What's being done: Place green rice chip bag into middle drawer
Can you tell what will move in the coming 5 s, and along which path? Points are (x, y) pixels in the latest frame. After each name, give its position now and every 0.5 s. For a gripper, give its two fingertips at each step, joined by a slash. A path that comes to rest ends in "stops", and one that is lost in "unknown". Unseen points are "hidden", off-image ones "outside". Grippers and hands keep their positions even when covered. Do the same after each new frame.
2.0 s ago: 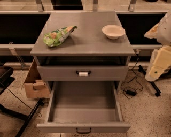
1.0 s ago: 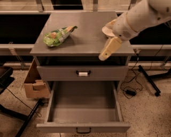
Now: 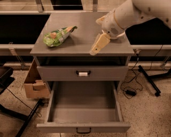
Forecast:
green rice chip bag: (58, 36) (58, 36) (58, 36) (58, 36) (58, 36) (58, 35) (57, 35) (57, 34) (63, 33) (77, 36) (87, 44)
robot gripper: (92, 54)/(96, 21) (81, 44)/(80, 13) (72, 38)/(68, 8) (67, 39)/(61, 12) (65, 39)/(58, 16) (65, 38)/(57, 22) (64, 37)/(59, 27) (64, 35)/(61, 29) (68, 33)/(66, 29) (84, 37)/(83, 32) (94, 46)/(93, 41)

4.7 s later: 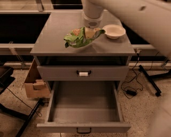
green rice chip bag: (82, 37) (90, 48) (91, 66) (82, 95) (75, 109) (80, 104) (84, 100) (83, 101) (82, 100) (82, 101) (81, 106)
robot gripper: (90, 38)/(88, 33) (96, 50)/(95, 45) (97, 70)/(97, 65) (88, 99)/(88, 94) (80, 112)/(81, 107) (84, 106)/(85, 101) (88, 102)/(88, 98) (86, 103)/(86, 99) (85, 103)/(85, 99) (84, 104)/(85, 99) (82, 106)/(85, 95)

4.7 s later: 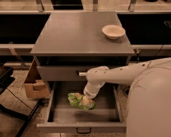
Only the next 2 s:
green rice chip bag: (81, 101) (81, 109) (81, 116) stops
robot gripper: (84, 104)/(85, 99) (81, 107)/(85, 94) (79, 110)/(86, 89) (83, 107)/(90, 82) (87, 105)/(93, 76)

